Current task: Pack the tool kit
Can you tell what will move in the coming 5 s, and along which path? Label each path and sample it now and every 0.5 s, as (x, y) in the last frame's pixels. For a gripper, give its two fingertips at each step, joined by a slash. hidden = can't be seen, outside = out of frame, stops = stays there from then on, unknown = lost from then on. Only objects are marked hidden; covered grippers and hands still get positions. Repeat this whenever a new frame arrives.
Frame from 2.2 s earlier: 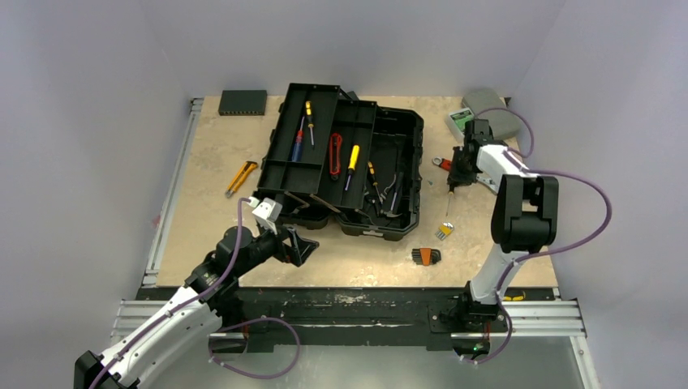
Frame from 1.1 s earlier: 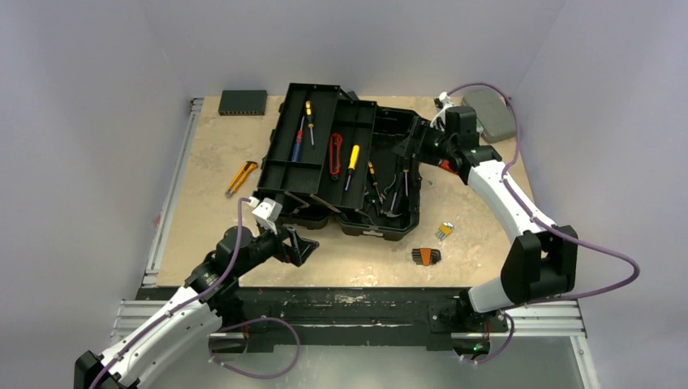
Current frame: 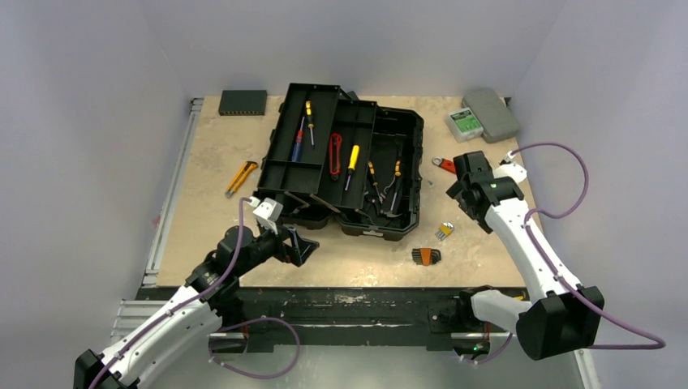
robot's right gripper: (462, 197)/(486, 221) (464, 211)/(486, 236) (470, 212)/(490, 239) (465, 219)/(484, 246) (442, 231)/(462, 252) (437, 226)/(452, 241) (440, 228)/(451, 239) (443, 225)/(449, 233) (448, 209)/(454, 217) (450, 207)/(456, 214) (439, 217)/(457, 236)

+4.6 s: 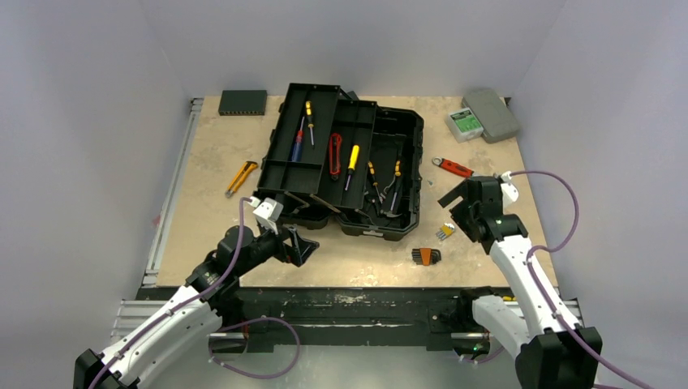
small yellow hex key set: (445, 231) (445, 231) (445, 231) (445, 228) (447, 208) (403, 169) (368, 147) (357, 139) stops
robot's right gripper: (444, 201)/(462, 223) (441, 223)/(458, 242) (446, 226)/(452, 234) (446, 227)/(450, 232) (449, 202)/(453, 207) (404, 158)/(409, 161) (360, 138)/(366, 140) (356, 129)/(362, 131) (360, 129)/(366, 130) (357, 122)/(378, 126) (380, 145)/(404, 151)

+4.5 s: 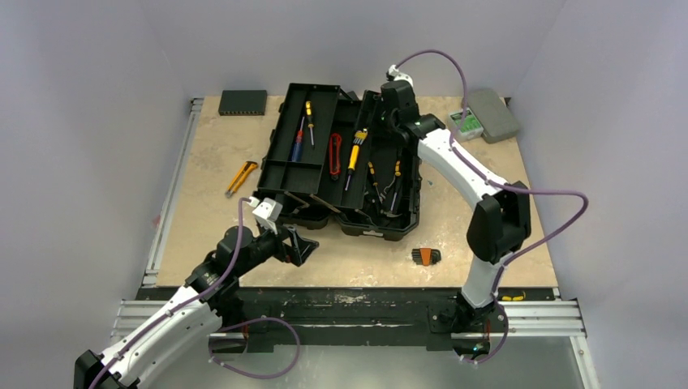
robot's left gripper: (295, 230)/(317, 241) (296, 230)/(317, 242) (292, 220)/(314, 229) (242, 170)/(266, 157) (241, 182)/(253, 161) (249, 186)/(259, 166) (252, 185)/(262, 165) (250, 180)/(261, 160) (249, 174)/(259, 155) stops
robot's right gripper: (357, 121)/(379, 126) (382, 148)/(406, 154) (403, 173)/(427, 179) (401, 181)/(419, 186) (403, 180)/(420, 185) (403, 179)/(420, 184) (409, 160)/(436, 169) (434, 218)/(462, 234) (436, 244)/(457, 269) (430, 247)/(443, 276) (424, 244)/(433, 273)

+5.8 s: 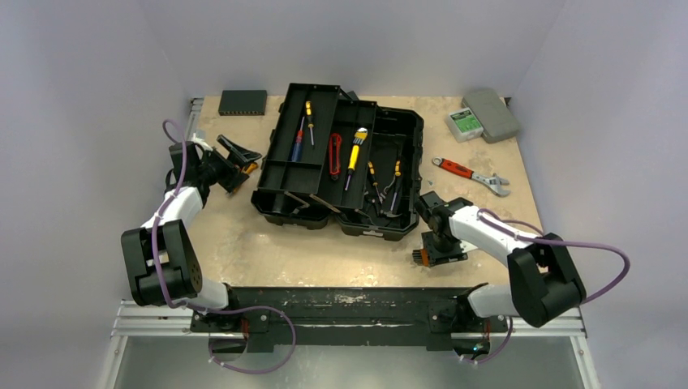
orange and black hex key set: (427, 257) (445, 237) (446, 199) (410, 164) (362, 144) (323, 128) (311, 131) stops
robot's right gripper: (429, 252)/(431, 264) (446, 235)/(449, 248) (461, 186)/(468, 199) (409, 153)/(419, 160) (352, 144)/(363, 148) (317, 121)/(328, 123) (310, 125)/(321, 127) (314, 119)/(335, 121) (348, 127)/(374, 129) (410, 171)/(433, 177) (402, 184)/(422, 189)

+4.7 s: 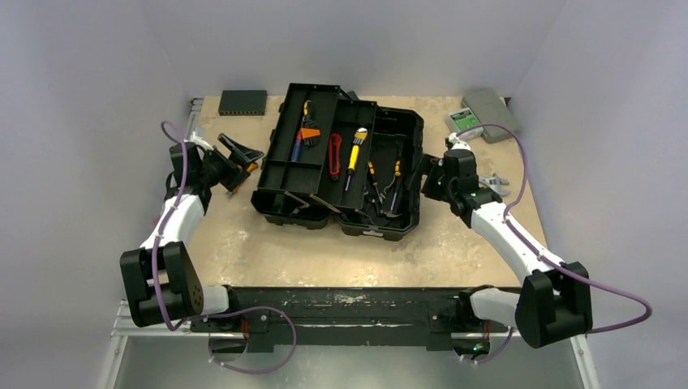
robot's left gripper: (249, 172)/(261, 154) (243, 170)/(252, 151) (245, 174)/(251, 154) (248, 181)/(255, 161) (257, 182)/(267, 166) (264, 178)/(273, 166) (271, 168)/(281, 156) (274, 177)/(284, 168) (272, 175)/(277, 173) (266, 184)/(272, 182) (262, 184)/(268, 182)

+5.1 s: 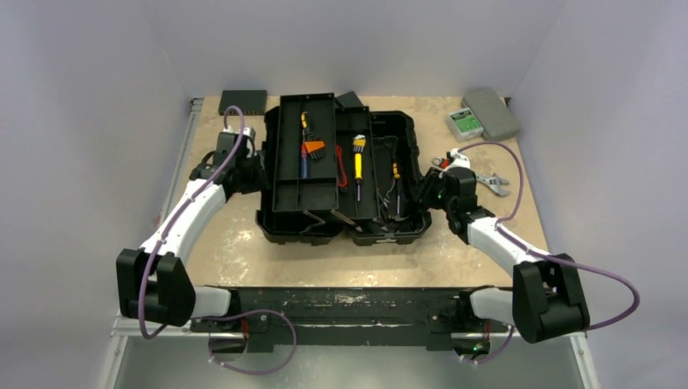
orange and black hex key set: (314, 148) (313, 151) (311, 152) (311, 153) (310, 154) (312, 157) (319, 157) (326, 154) (338, 150) (347, 148) hidden
robot's left gripper: (262, 185)/(268, 183) (264, 170)/(265, 169) (247, 161)/(264, 154) (250, 180)/(269, 169) (274, 177)/(276, 177) (267, 182)/(269, 182) (264, 175)/(266, 175) (267, 170)/(269, 170) (277, 149)/(280, 149) (297, 130)/(300, 131) (317, 132)/(320, 133)
robot's right gripper: (414, 189)/(421, 191) (414, 189)/(421, 191) (414, 189)/(421, 191) (414, 189)/(421, 191) (414, 189)/(421, 191) (413, 188)/(420, 190) (414, 189)/(420, 191) (414, 190)/(420, 192) (411, 192)/(418, 194) (400, 196)/(407, 198) (374, 206)/(390, 210)

